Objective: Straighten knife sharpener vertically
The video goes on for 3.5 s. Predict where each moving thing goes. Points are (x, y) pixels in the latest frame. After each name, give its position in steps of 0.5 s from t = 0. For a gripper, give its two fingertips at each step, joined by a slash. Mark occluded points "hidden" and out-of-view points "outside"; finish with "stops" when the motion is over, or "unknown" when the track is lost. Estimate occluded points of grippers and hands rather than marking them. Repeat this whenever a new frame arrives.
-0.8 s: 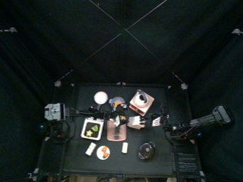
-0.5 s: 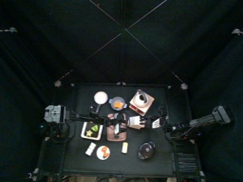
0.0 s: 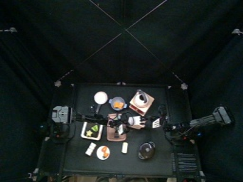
left gripper: (129, 130)/(132, 119) (130, 128)/(131, 117) (130, 127)/(131, 116) (131, 124)/(130, 116) (131, 123)/(130, 116) stops
right gripper: (140, 123)/(140, 118) (140, 123)/(141, 118) (140, 123)/(141, 118) (139, 123)/(141, 118) (139, 125)/(140, 122) (139, 128)/(140, 125) (140, 129)/(141, 125) (140, 130)/(141, 126)

